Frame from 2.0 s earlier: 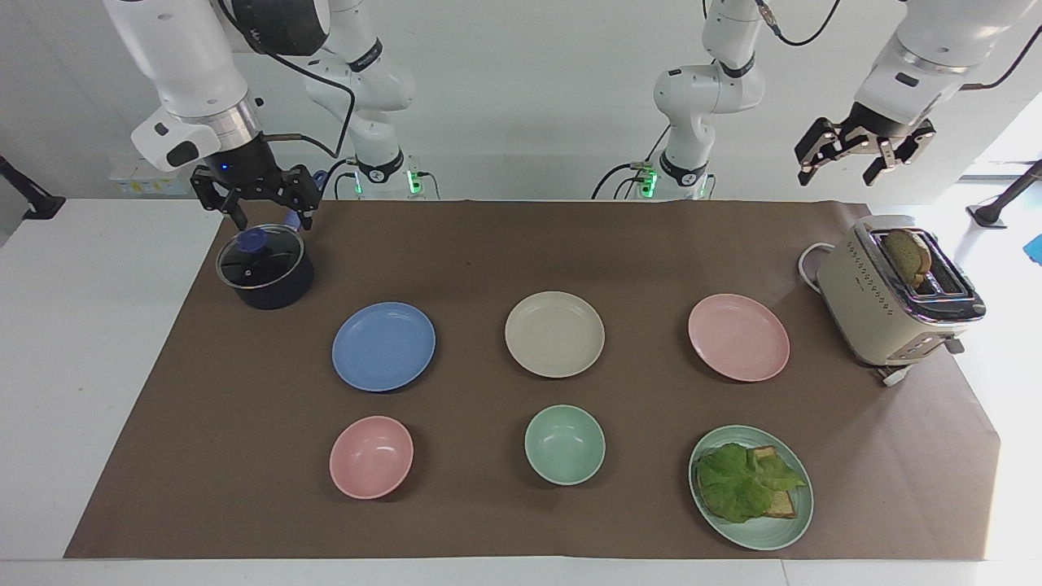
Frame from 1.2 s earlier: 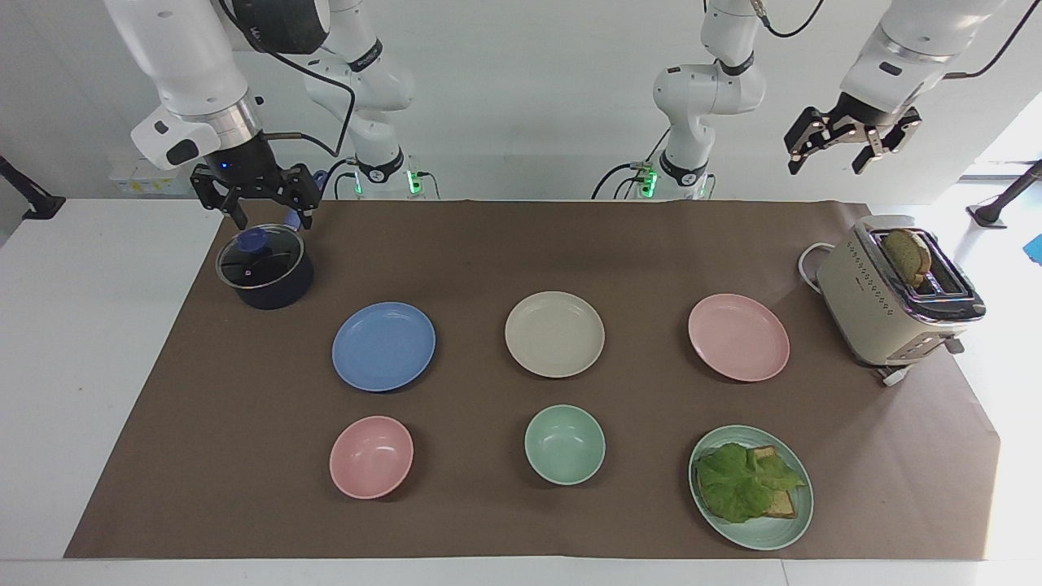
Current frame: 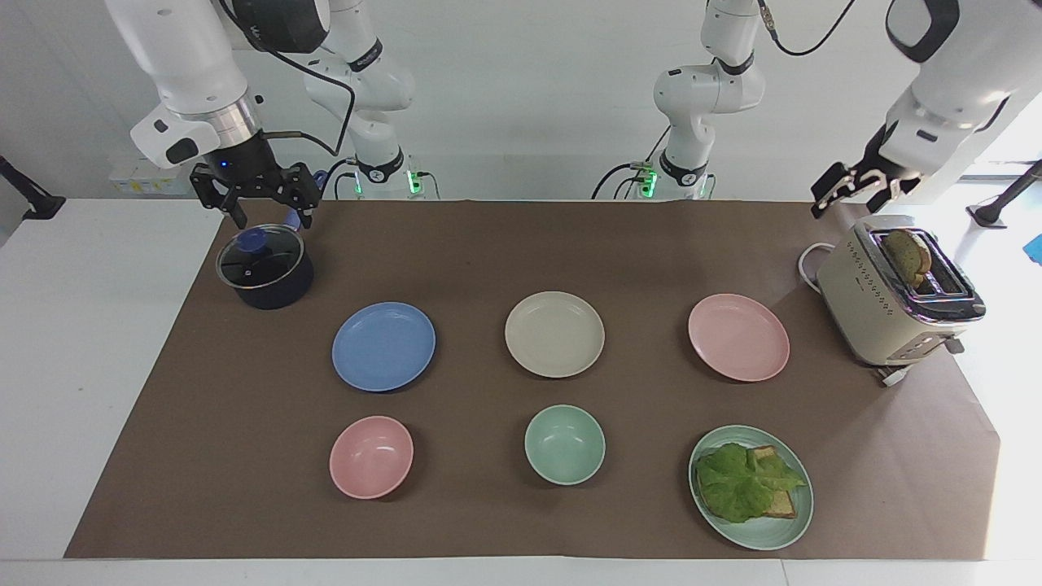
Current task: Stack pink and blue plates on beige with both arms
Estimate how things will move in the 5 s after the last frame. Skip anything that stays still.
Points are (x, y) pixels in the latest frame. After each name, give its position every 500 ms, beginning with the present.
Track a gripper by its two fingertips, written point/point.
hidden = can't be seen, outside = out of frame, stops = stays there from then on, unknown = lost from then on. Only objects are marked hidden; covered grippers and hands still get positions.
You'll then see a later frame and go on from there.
pink plate: (739, 337) (739, 337) (739, 337) (741, 336) (741, 335) (732, 323) (670, 312) (587, 318) (558, 328) stops
robot's left gripper: (819, 214)/(870, 208) (779, 296)/(822, 289) (760, 322)/(798, 313) (764, 328)/(784, 321) (775, 319)/(780, 317) (779, 302)/(781, 301) (708, 289)/(710, 288) (616, 296)/(618, 295) (593, 308)/(606, 305) (612, 321)/(650, 311) (713, 315)/(762, 311)

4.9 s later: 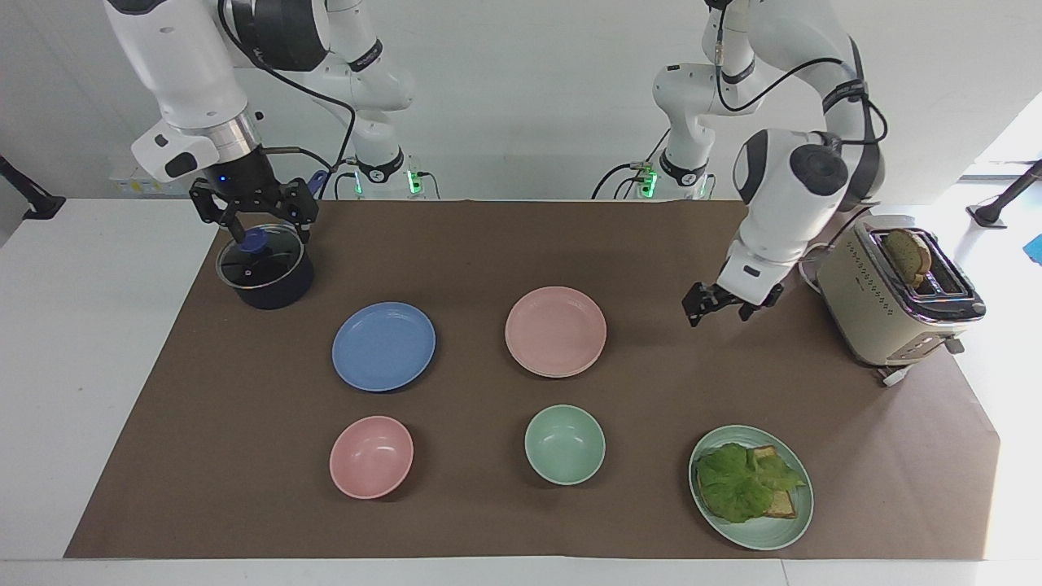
blue plate: (384, 347) (384, 347) (384, 347) (384, 347) (381, 345) (395, 343) (413, 333) (451, 324) (517, 323) (557, 321) (557, 323)
robot's left gripper: (692, 323)/(738, 317) (769, 270)/(826, 272) (794, 247)/(854, 246) stops
robot's right gripper: (242, 236)/(302, 237) (253, 288)/(308, 288) (287, 346)/(335, 346) (315, 352)/(346, 350) (331, 350)/(337, 350) (338, 347)/(340, 347) (362, 332)/(364, 332) (426, 321)/(429, 321) (486, 324)/(488, 323) (510, 318)/(512, 318) (507, 320)/(512, 319)

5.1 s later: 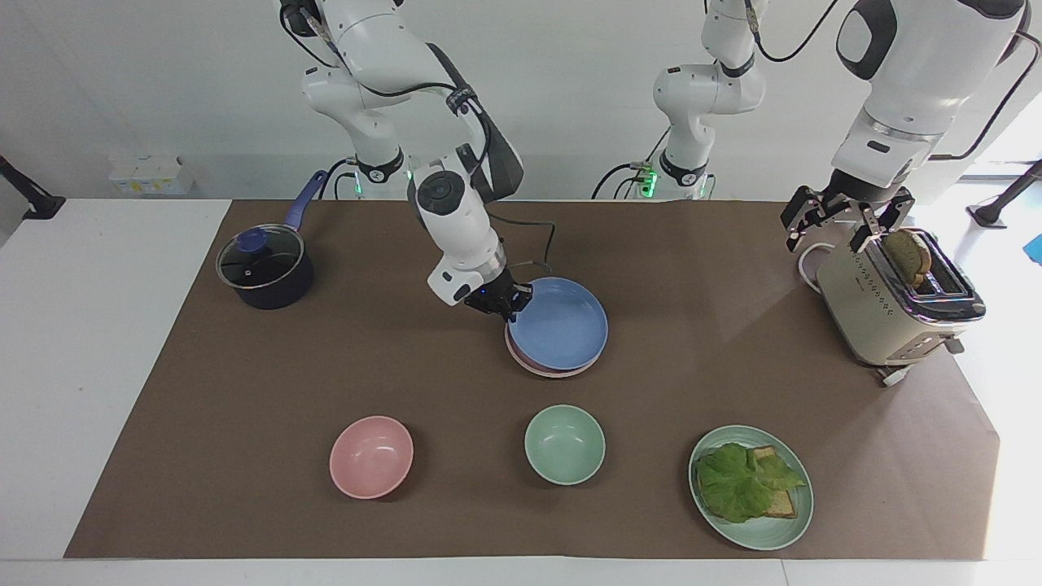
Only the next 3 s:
robot's right gripper: (505, 320)/(514, 319) (477, 322)/(519, 320) (378, 311)/(426, 315) (292, 256)/(345, 265) (271, 222)/(329, 231) (268, 215)/(327, 221) (261, 216)/(321, 222)

